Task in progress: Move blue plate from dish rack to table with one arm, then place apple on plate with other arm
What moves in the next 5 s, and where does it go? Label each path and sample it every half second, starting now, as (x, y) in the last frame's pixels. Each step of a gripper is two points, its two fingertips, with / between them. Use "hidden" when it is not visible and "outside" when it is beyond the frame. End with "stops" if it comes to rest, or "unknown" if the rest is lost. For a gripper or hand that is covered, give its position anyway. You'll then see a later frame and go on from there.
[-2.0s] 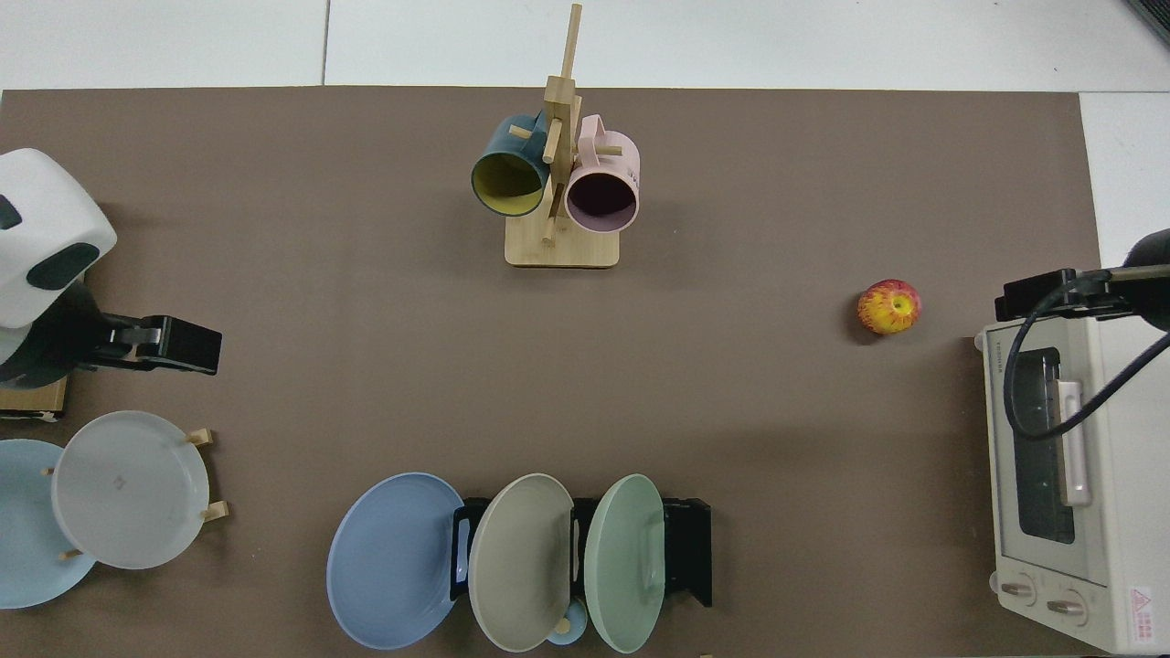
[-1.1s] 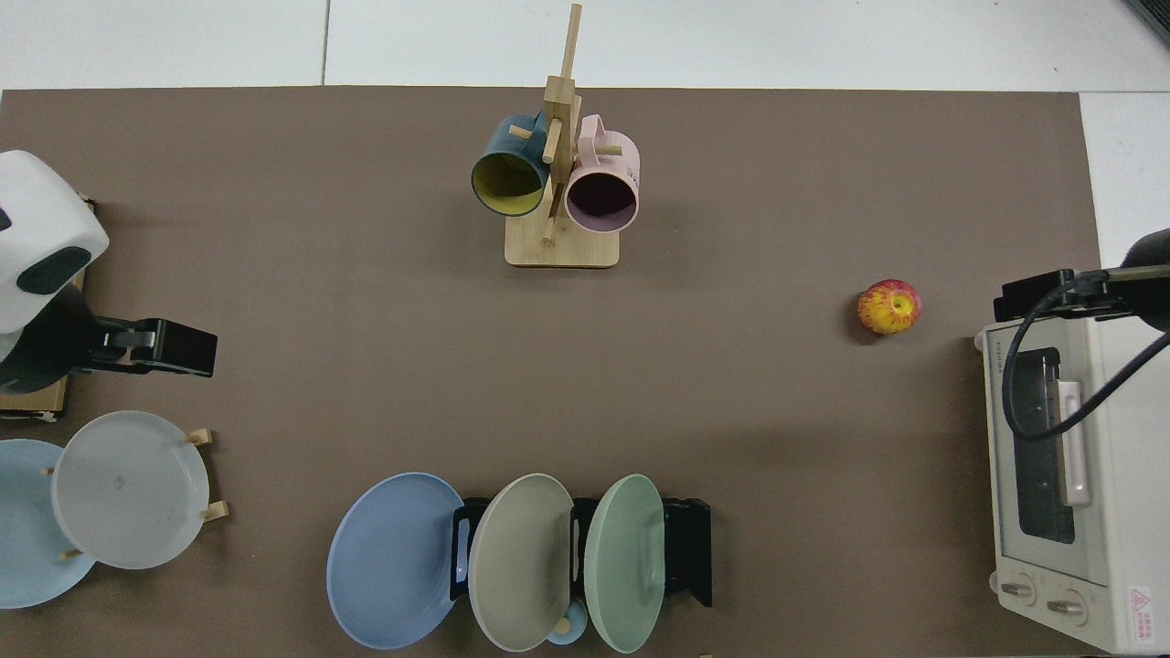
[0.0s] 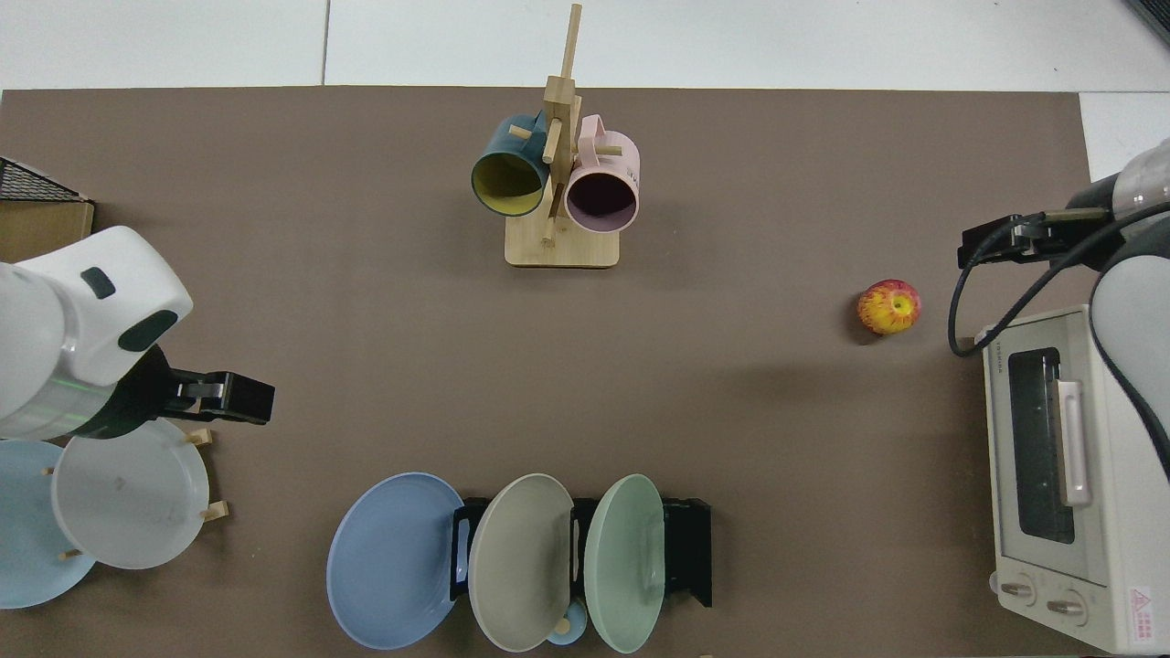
blue plate: (397, 559) (397, 559) (397, 559) (409, 563) (396, 547) (377, 513) (350, 439) (406, 382) (456, 371) (501, 375) (517, 376)
red-yellow apple: (888, 307) (888, 307) (888, 307) (888, 307) (888, 307) (888, 307) (893, 307) (934, 291) (972, 302) (961, 304) (936, 309)
robot's left gripper: (258, 412)/(156, 409) (351, 487)/(270, 482) (386, 553)/(311, 545) (431, 571)/(361, 561) (389, 557)/(377, 554) (353, 511)/(339, 508) (318, 443)/(306, 443) (372, 385)/(364, 386) (429, 374)/(423, 375) (471, 377)/(465, 378) (489, 379)/(480, 381)
robot's right gripper: (1049, 262)/(965, 260) (1011, 251)/(932, 248) (956, 258)/(886, 256) (923, 285)/(860, 282) (915, 304)/(853, 303) (909, 311)/(855, 310) (910, 310)/(859, 309) (952, 288)/(892, 288) (993, 301)/(927, 302) (979, 302)/(914, 304) (954, 303)/(889, 308)

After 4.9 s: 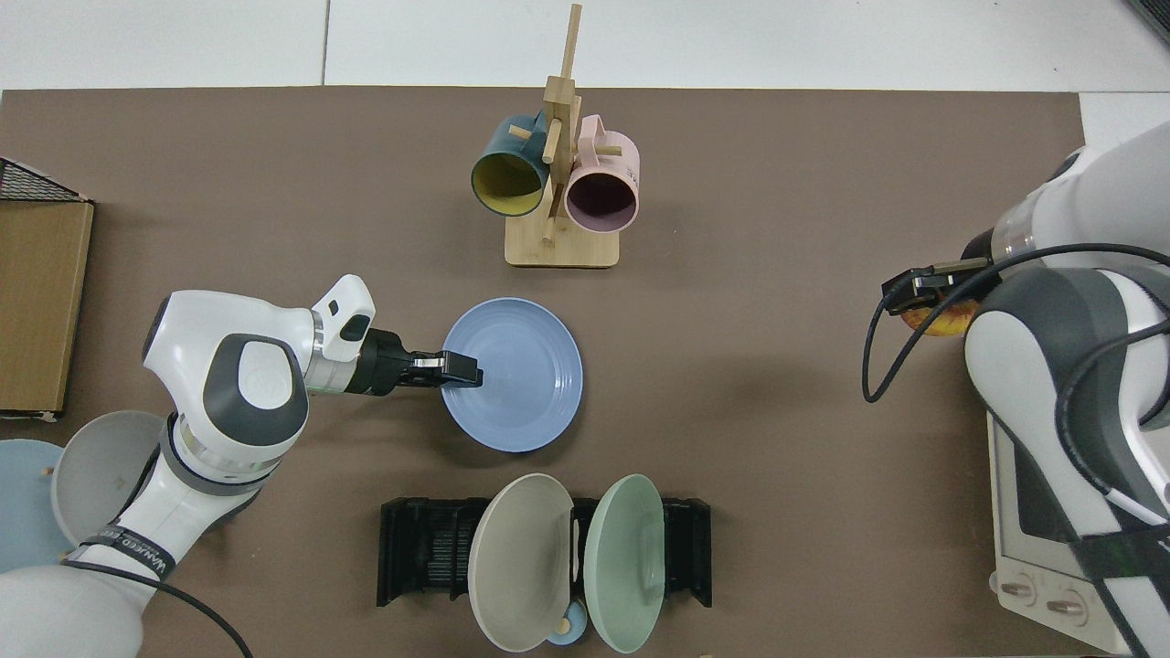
blue plate: (512, 375) (536, 379) stops
red-yellow apple: (941, 307) (916, 315) (843, 322) (750, 333) (665, 349) hidden hidden hidden (539, 373) stops
robot's left gripper: (483, 377)/(476, 378) (503, 377)/(468, 383) (488, 376)/(443, 380) (385, 383)/(316, 375) (274, 363)/(184, 350) (229, 345)/(129, 331) (210, 339)/(110, 327) (210, 336)/(110, 324) (202, 335)/(100, 324) (192, 334)/(91, 324) (192, 334)/(90, 324)
robot's right gripper: (960, 303)/(894, 307) (939, 306)/(874, 312) (877, 313)/(815, 318) (774, 329)/(716, 329) (680, 353)/(623, 347) (612, 357)/(557, 346) (574, 374)/(522, 359) (572, 380)/(511, 363) (594, 361)/(527, 341) (768, 284)/(691, 267) (902, 270)/(824, 271)

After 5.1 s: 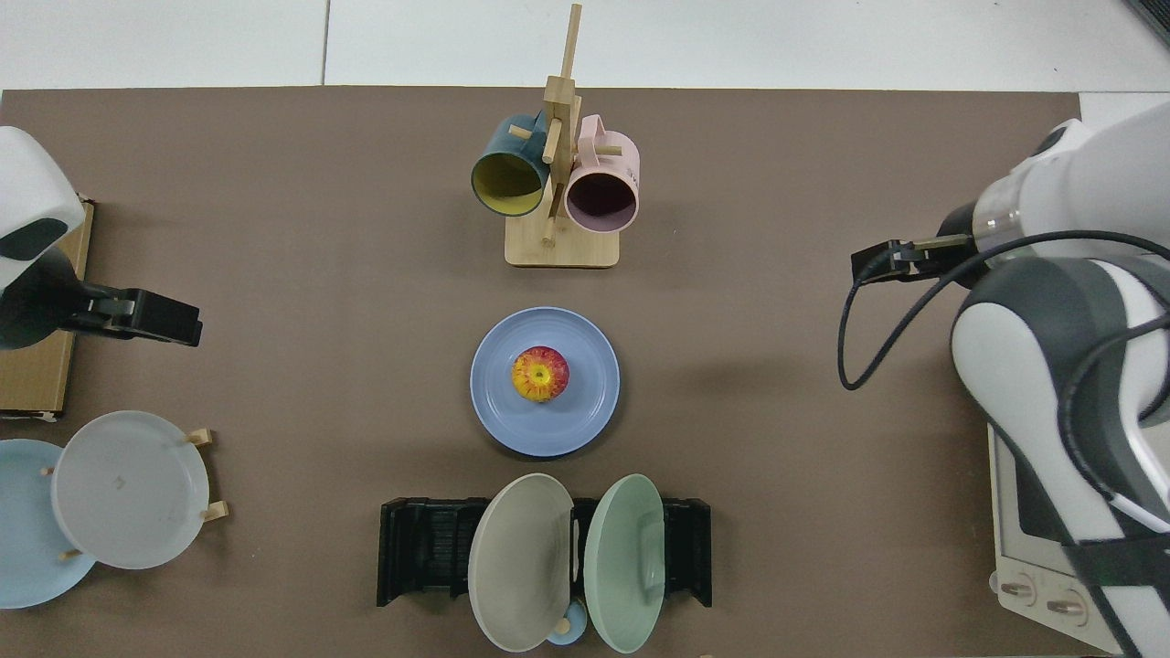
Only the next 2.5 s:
robot's right gripper: (936, 274)/(858, 278) (1067, 290)/(984, 296) (1112, 294)/(1026, 297) (1108, 297)/(1020, 302) (1101, 302)/(1013, 303) (1106, 288)/(1016, 289)

